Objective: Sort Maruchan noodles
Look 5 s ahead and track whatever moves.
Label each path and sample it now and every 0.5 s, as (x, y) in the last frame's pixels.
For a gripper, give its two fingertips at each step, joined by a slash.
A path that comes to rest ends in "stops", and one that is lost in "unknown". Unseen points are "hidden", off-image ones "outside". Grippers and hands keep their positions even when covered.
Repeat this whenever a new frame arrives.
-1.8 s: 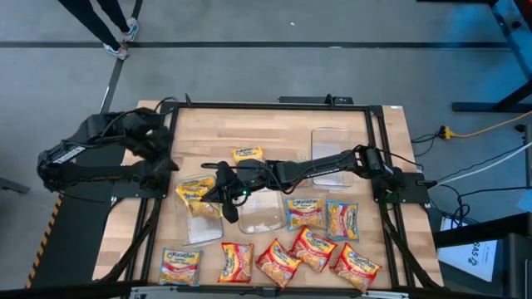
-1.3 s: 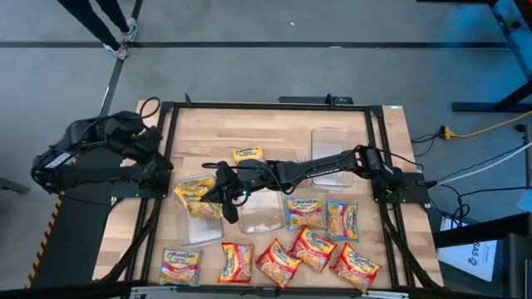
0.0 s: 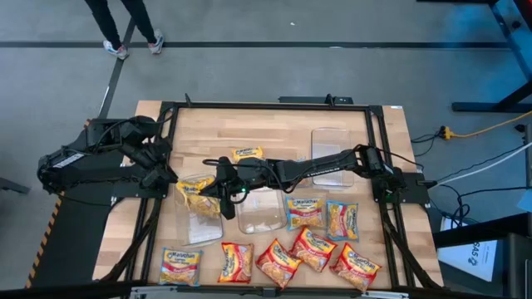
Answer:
yellow Maruchan noodle packet: (194, 195) (196, 198) (194, 197) (195, 197) (193, 197) (193, 197) (194, 201) (196, 205) (196, 208) (195, 212) (196, 215)
robot's left gripper: (178, 179)/(178, 182) (180, 184)/(180, 187) (177, 190)/(176, 193) (180, 189)/(179, 191) (178, 192)/(178, 192) (176, 195)/(176, 195) (179, 203)/(179, 203) (179, 212)/(179, 212) stops
robot's right gripper: (199, 193)/(199, 193) (197, 193)/(197, 193) (197, 192)/(197, 192) (197, 192)/(197, 192) (198, 193)/(198, 193) (200, 193)/(200, 193) (201, 199)/(201, 199) (204, 202)/(204, 202) (205, 207)/(205, 207) (205, 210)/(205, 210) (207, 215)/(207, 215)

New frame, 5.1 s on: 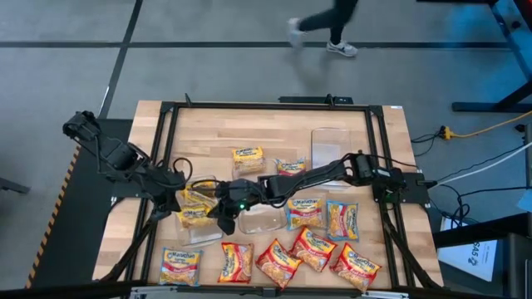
robot's left gripper: (180, 212)/(180, 212) (182, 212)/(182, 212) (182, 209)/(182, 209) (178, 207)/(178, 209) (186, 181)/(187, 184) (188, 125)/(190, 128) (230, 128)/(231, 130) (233, 142)/(235, 144) (233, 149)/(235, 151) (235, 146)/(237, 148) (237, 150)/(239, 152)
robot's right gripper: (207, 215)/(207, 215) (206, 215)/(207, 211) (207, 218)/(209, 212) (209, 217)/(211, 211) (201, 188)/(204, 183) (248, 139)/(252, 133) (282, 140)/(287, 134) (291, 142)/(296, 136) (306, 125)/(310, 120) (345, 144)/(351, 139) (342, 149)/(347, 146)

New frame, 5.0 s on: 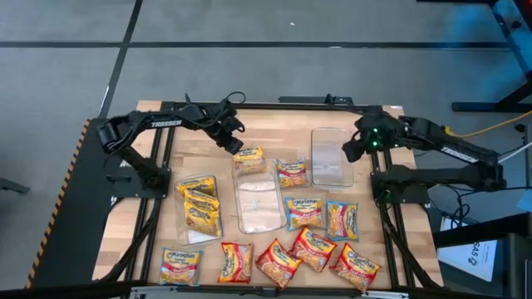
yellow Maruchan noodle packet: (249, 160) (249, 161) (250, 161) (253, 159) (254, 151) (233, 163) (212, 175) (198, 195) (198, 218) (200, 224) (202, 228)
robot's left gripper: (237, 150)/(239, 152) (234, 154)/(237, 156) (235, 158)/(238, 159) (242, 158)/(242, 158) (256, 138)/(256, 138) (254, 132)/(254, 132) (220, 158)/(220, 158) (200, 188)/(200, 188) (197, 207)/(197, 207) (205, 210)/(205, 210) (204, 217)/(204, 217)
robot's right gripper: (342, 149)/(347, 146) (337, 149)/(343, 146) (337, 150)/(342, 146) (337, 148)/(342, 144) (337, 147)/(342, 142) (337, 146)/(342, 142) (336, 146)/(342, 142) (335, 150)/(340, 147) (335, 151)/(340, 148) (332, 153)/(337, 150) (329, 157)/(334, 154)

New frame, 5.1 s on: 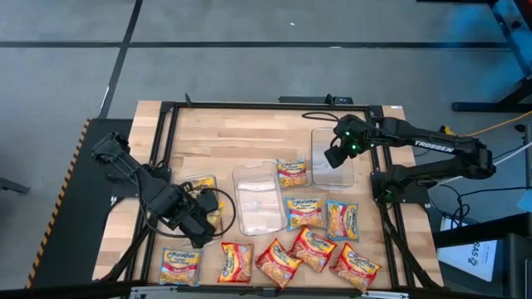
yellow Maruchan noodle packet: (202, 229) (193, 238) (186, 243) (184, 244) (199, 225) (203, 232) stops
robot's left gripper: (202, 218)/(202, 218) (194, 224)/(194, 224) (189, 232)/(189, 233) (177, 236)/(178, 241) (191, 213)/(193, 217) (195, 221)/(196, 225) (206, 185)/(208, 188) (213, 139)/(215, 143) (224, 134)/(227, 138) (224, 146)/(226, 149) (222, 158)/(224, 162)
robot's right gripper: (329, 158)/(334, 154) (329, 158)/(334, 155) (329, 158)/(334, 155) (329, 158)/(334, 155) (329, 159)/(334, 155) (329, 159)/(334, 156) (329, 159)/(334, 156) (328, 151)/(333, 147) (287, 140)/(289, 134) (283, 157)/(283, 151) (293, 163)/(294, 157)

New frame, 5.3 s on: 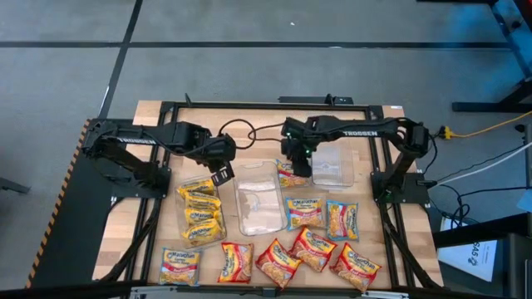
blue Maruchan noodle packet: (292, 173) (290, 170) (287, 161) (295, 142) (319, 131) (332, 132) (329, 137) (327, 140) stops
robot's right gripper: (291, 168)/(290, 162) (291, 167)/(291, 162) (288, 159)/(288, 158) (291, 130)/(291, 130) (326, 126)/(326, 126) (336, 131)/(336, 131) (331, 135)/(331, 135) (329, 139)/(329, 138) (326, 141)/(329, 137) (327, 165)/(329, 162) (348, 219)/(350, 214)

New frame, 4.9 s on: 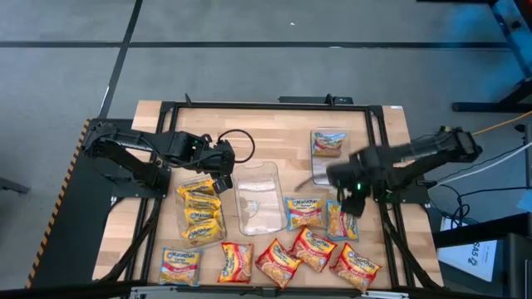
blue Maruchan noodle packet: (343, 220) (343, 220) (343, 220) (343, 219) (346, 211) (347, 193) (334, 153) (334, 139) (330, 148) (328, 154) (328, 156)
robot's right gripper: (354, 211)/(356, 207) (354, 214)/(358, 211) (349, 218)/(355, 217) (348, 219)/(350, 219) (353, 217)/(353, 217) (348, 190)/(348, 190) (345, 151)/(345, 151) (340, 135)/(340, 135) (332, 149)/(332, 149) (326, 151)/(326, 150) (330, 150)/(331, 143)

